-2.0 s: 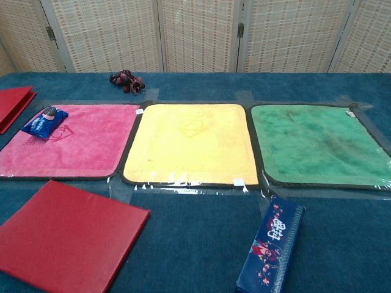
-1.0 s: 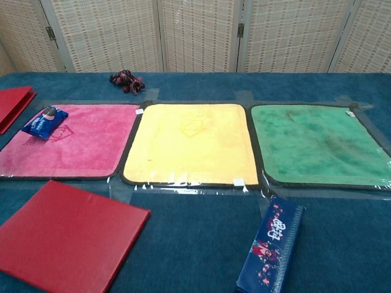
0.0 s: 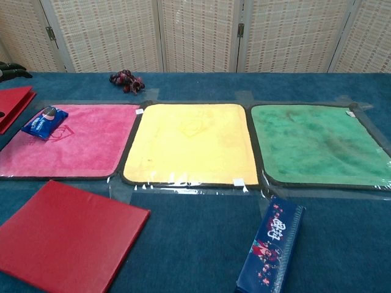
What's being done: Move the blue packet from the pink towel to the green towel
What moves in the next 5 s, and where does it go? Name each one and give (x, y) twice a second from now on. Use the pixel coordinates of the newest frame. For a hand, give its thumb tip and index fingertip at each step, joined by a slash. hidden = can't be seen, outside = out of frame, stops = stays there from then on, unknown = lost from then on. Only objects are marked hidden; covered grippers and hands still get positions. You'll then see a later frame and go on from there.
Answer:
blue snack packet: (45, 123) (45, 123) (45, 123) (57, 123) (70, 123) (68, 123) (68, 123) (64, 131) (60, 139) stops
left robot hand: (4, 114)/(32, 76) (6, 122)/(35, 89) (20, 126)/(50, 95) (44, 126)/(75, 93) (64, 113)/(94, 89) (61, 97)/(86, 92) (67, 102)/(83, 104) (74, 110)/(82, 117) (75, 104)/(87, 114) (41, 113)/(71, 86) (24, 130)/(64, 97)

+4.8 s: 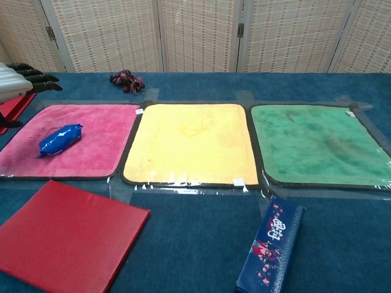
blue snack packet: (60, 140) (60, 140) (65, 139) (86, 137) (87, 141) (86, 143) (87, 143) (108, 150) (126, 158) (130, 160) (130, 160)
left robot hand: (23, 124)/(62, 89) (27, 140)/(67, 109) (45, 141)/(86, 111) (78, 139)/(115, 107) (71, 129)/(107, 93) (52, 128)/(87, 93) (60, 133)/(95, 101) (92, 138)/(127, 105) (115, 133)/(150, 95) (115, 143)/(152, 104) (110, 162)/(150, 124)

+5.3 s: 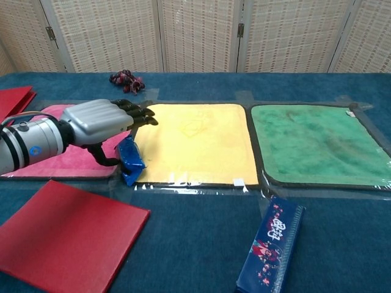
blue snack packet: (131, 160) (148, 150) (144, 159) (152, 159) (167, 160) (178, 162) stops
left robot hand: (120, 161)/(157, 123) (148, 148)/(185, 110) (131, 142)/(166, 101) (124, 150)/(159, 111) (147, 151)/(180, 112) (159, 134)/(188, 92) (97, 95)/(116, 52) (26, 79)/(39, 31) (0, 76)/(7, 28) outside outside
right robot hand: outside outside outside outside outside outside outside outside (348, 144)/(284, 110) (263, 150)/(210, 141) (218, 155)/(177, 156)

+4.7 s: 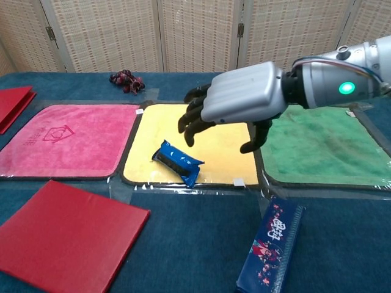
blue snack packet: (178, 162) (178, 163) (181, 163) (192, 160) (237, 148) (237, 153) (230, 161) (260, 151) (275, 150) (271, 157) (280, 154)
right robot hand: (241, 150)/(191, 145) (202, 157)/(169, 163) (200, 160)/(180, 168) (207, 158)/(198, 168) (264, 136)/(244, 143) (254, 143)/(218, 147) (251, 156)/(213, 159) (287, 142)/(255, 147) (310, 130)/(280, 135) (300, 137)/(268, 140) (299, 152)/(264, 155)

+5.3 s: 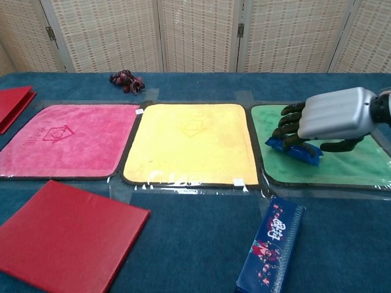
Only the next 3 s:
blue snack packet: (294, 149) (304, 143) (304, 145) (314, 142) (333, 139) (326, 141) (326, 141)
right robot hand: (321, 147)/(286, 150) (373, 129)/(333, 129) (330, 132)/(293, 130) (333, 144)/(296, 143) (367, 132)/(327, 127) (374, 101)/(327, 87) outside

